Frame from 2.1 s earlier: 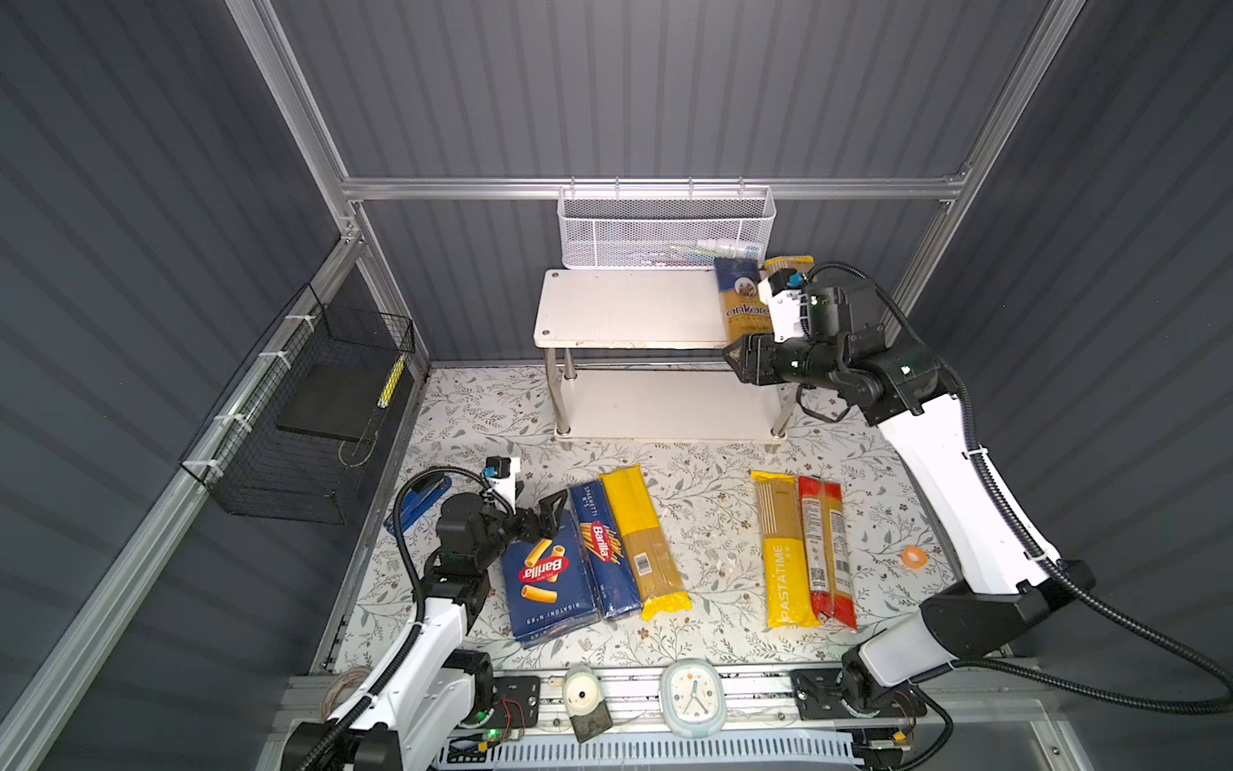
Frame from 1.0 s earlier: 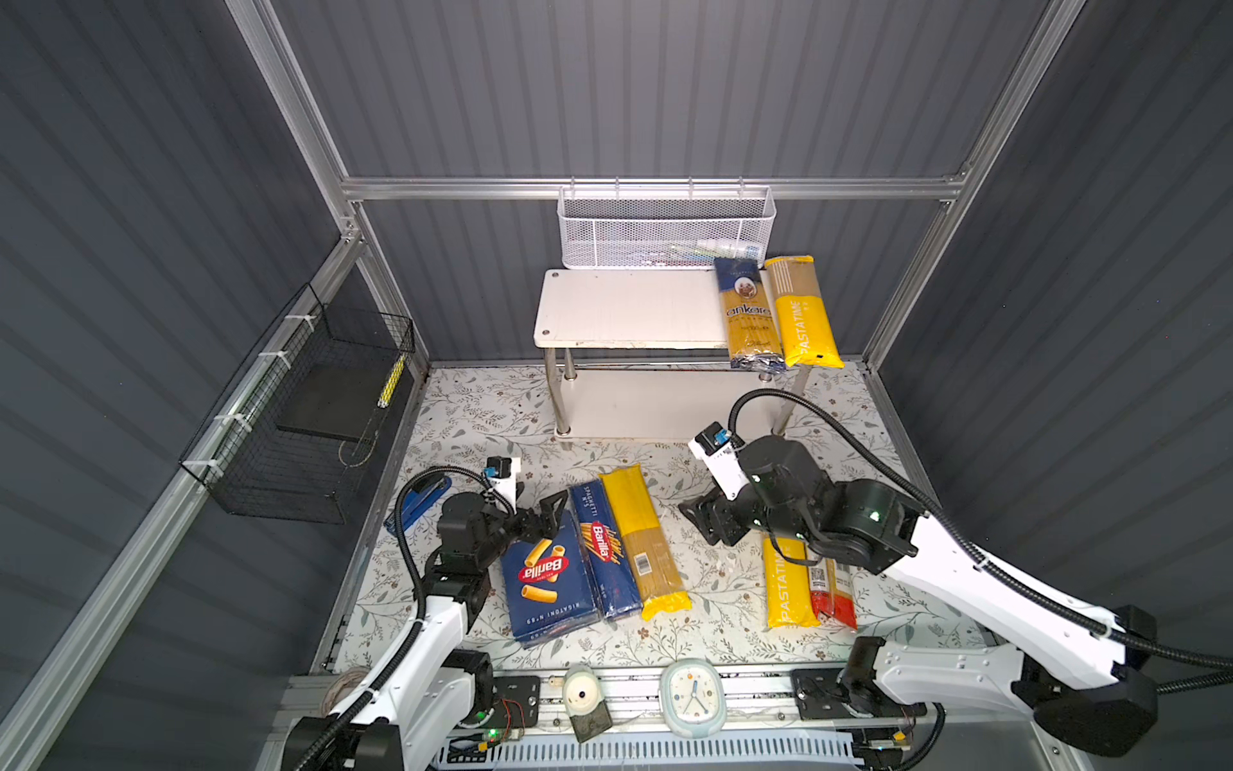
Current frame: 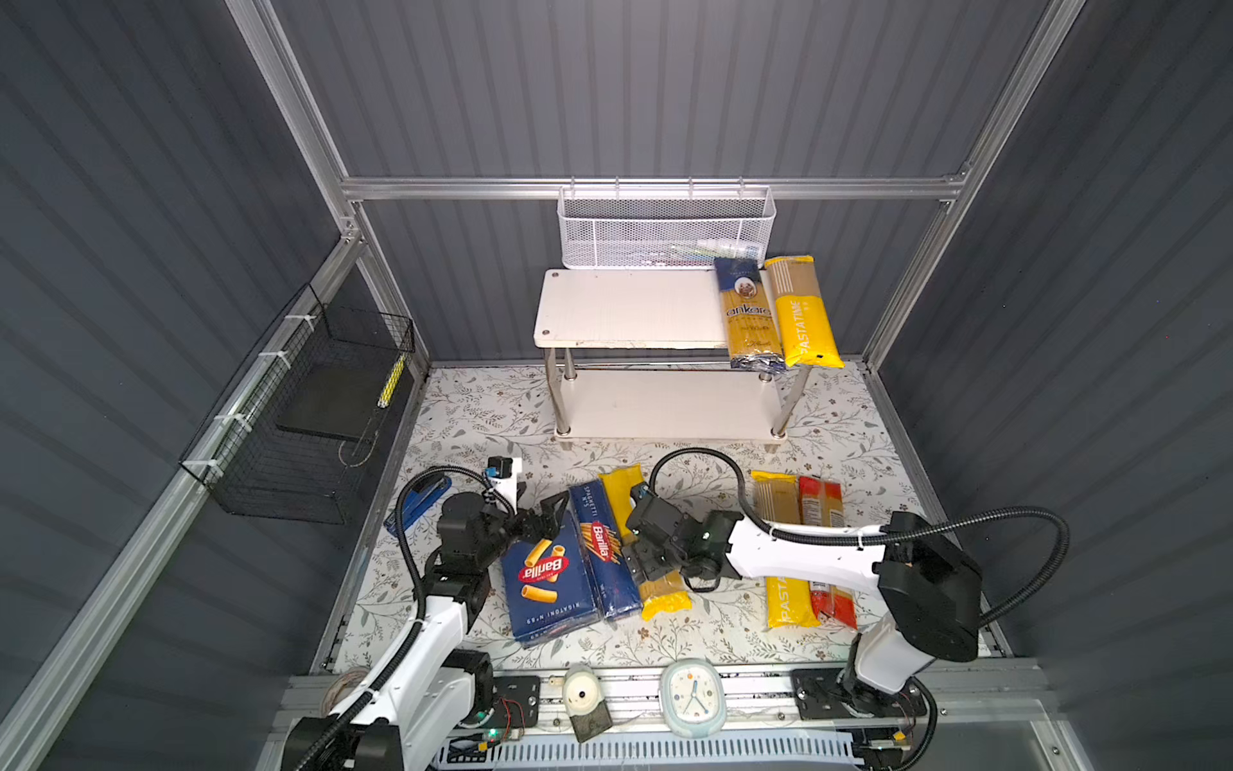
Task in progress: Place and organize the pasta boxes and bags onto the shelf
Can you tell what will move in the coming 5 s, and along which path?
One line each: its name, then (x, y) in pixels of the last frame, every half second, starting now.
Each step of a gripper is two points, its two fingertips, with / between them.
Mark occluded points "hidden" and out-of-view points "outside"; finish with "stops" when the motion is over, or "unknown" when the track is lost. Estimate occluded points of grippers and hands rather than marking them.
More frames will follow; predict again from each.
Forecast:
robot's right gripper: (628, 559)/(669, 536) (625, 558)/(668, 536) (634, 561)/(676, 540) (635, 562)/(677, 542) (656, 555)/(698, 542) (682, 550)/(724, 537) (660, 544)/(700, 523) (654, 564)/(691, 536) stops

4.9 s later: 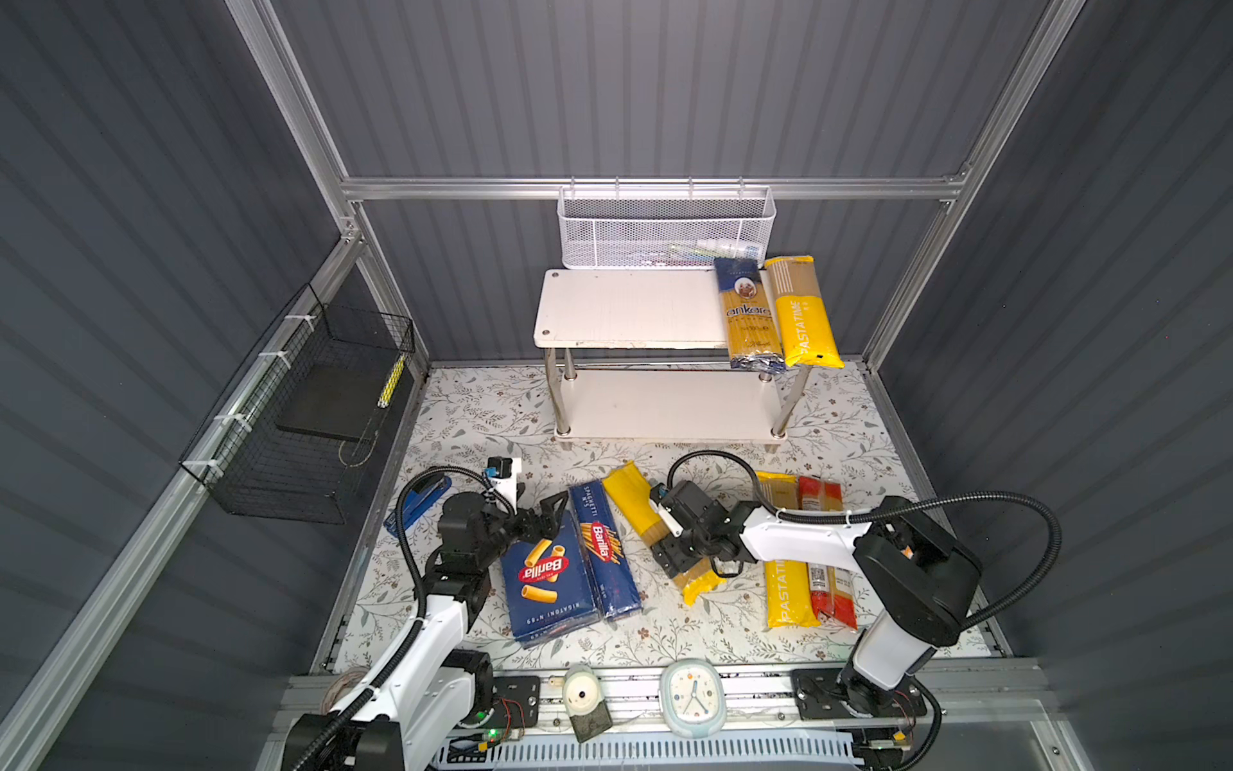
yellow spaghetti bag with barcode: (663, 532) (663, 532) (661, 530) (658, 530) (657, 531) (659, 533) (670, 537) (679, 522) (681, 493) (698, 465) (706, 444)
robot's right gripper: (657, 558)/(688, 534) (657, 558)/(686, 535) (654, 558)/(683, 537) (653, 557)/(679, 539) (651, 556)/(674, 542) (657, 552)/(671, 545) (674, 559)/(686, 554) (679, 543)/(690, 539) (683, 518)/(694, 514) (702, 492)/(714, 488) (711, 474)/(723, 470)

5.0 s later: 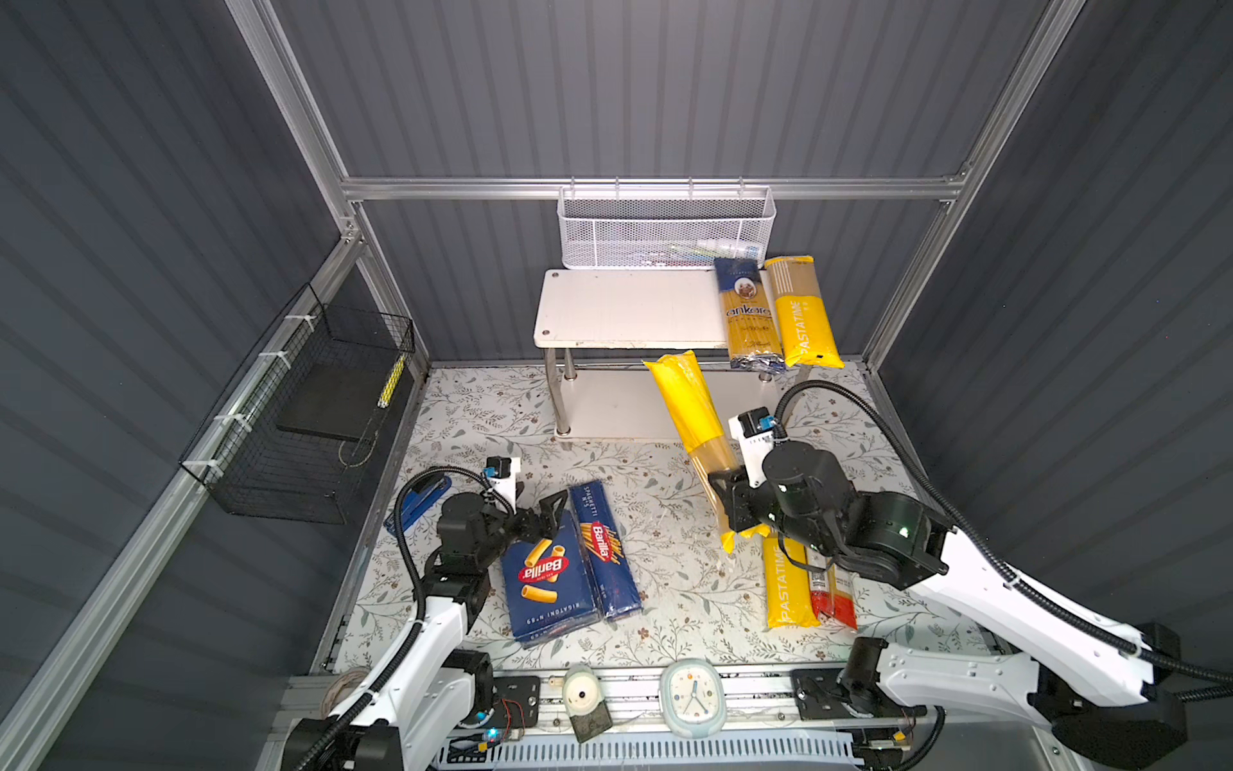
yellow spaghetti bag with barcode: (705, 447) (710, 390) (702, 327) (699, 284) (706, 289) (707, 289) (707, 288) (705, 293) (701, 311) (701, 332) (701, 332)
robot's right gripper: (711, 476)/(723, 472) (712, 417)/(725, 414) (704, 353)/(717, 352) (692, 311)/(705, 311) (703, 317)/(715, 317) (699, 312)/(712, 313) (695, 310)/(713, 313) (694, 307)/(715, 311) (697, 299)/(718, 303) (683, 302)/(708, 305) (691, 373)/(715, 366)

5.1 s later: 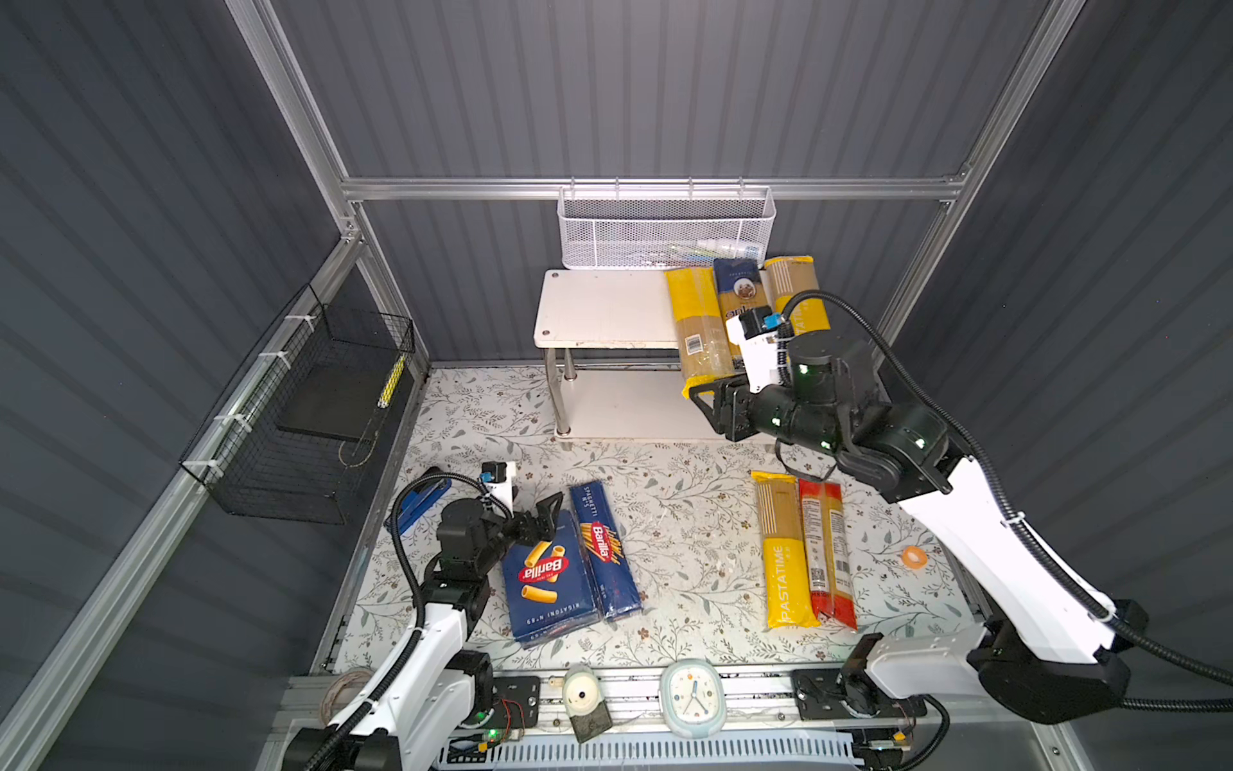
robot's right gripper: (689, 393)/(712, 386) (674, 398)/(696, 393) (675, 393)/(697, 389) (665, 374)/(687, 370) (667, 367)/(689, 362) (682, 411)/(704, 405) (672, 393)/(693, 388) (664, 377)/(686, 373) (666, 439)/(692, 423) (634, 540)/(664, 522) (592, 555)/(627, 537)

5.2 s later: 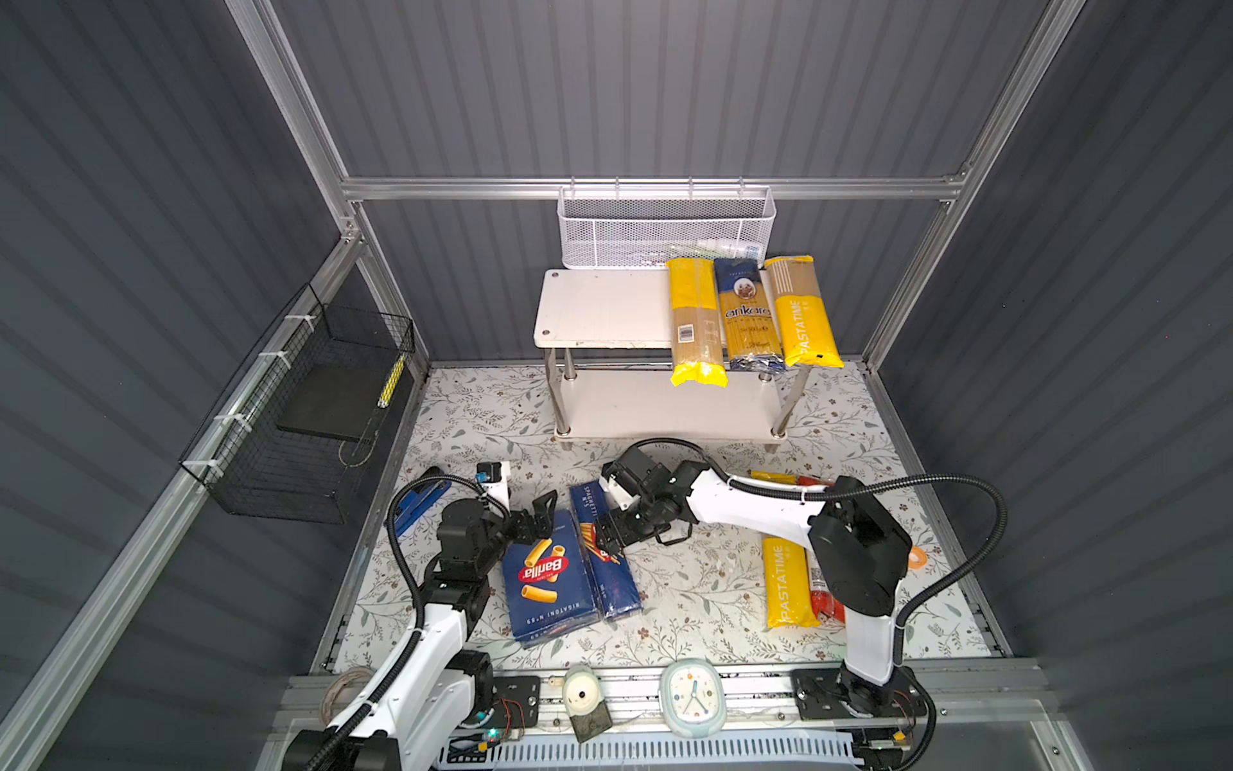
narrow blue Barilla spaghetti box: (603, 549) (610, 547) (617, 545) (625, 542) stops
robot's right gripper: (597, 547)/(632, 532) (597, 566)/(631, 545) (594, 570)/(629, 548) (632, 565)/(669, 543) (633, 569)/(668, 538) (640, 578)/(673, 544) (635, 577)/(668, 544) (636, 576)/(667, 547) (637, 573)/(665, 548) (633, 569)/(661, 550) (620, 558)/(654, 540)

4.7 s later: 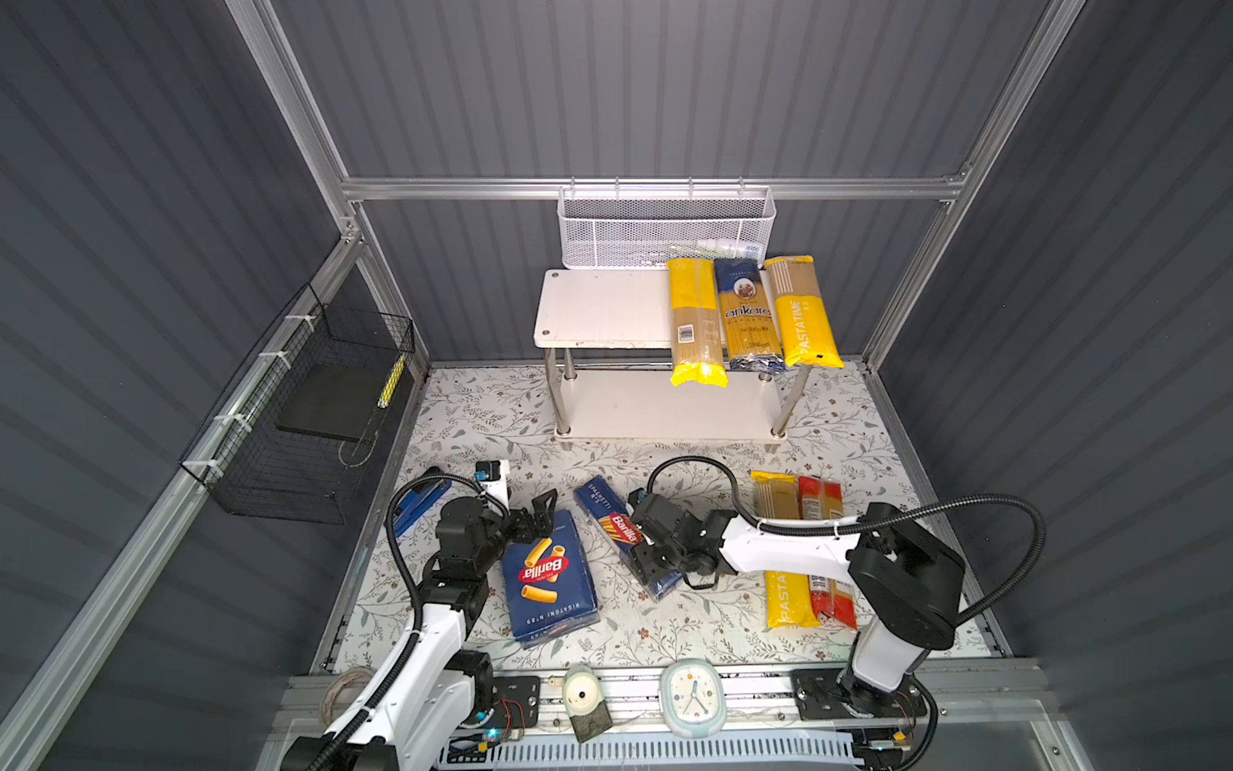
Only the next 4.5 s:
narrow blue Barilla spaghetti box: (628, 536) (626, 536) (628, 536) (628, 536) (628, 536) (625, 531) (622, 518) (618, 488) (613, 449) (613, 374)
robot's right gripper: (631, 563)/(658, 547) (616, 558)/(654, 536) (606, 550)/(642, 525) (607, 551)/(641, 526) (609, 548)/(638, 528) (610, 539)/(633, 528) (607, 523)/(627, 515) (603, 493)/(623, 485) (596, 454)/(616, 446) (598, 381)/(619, 375)

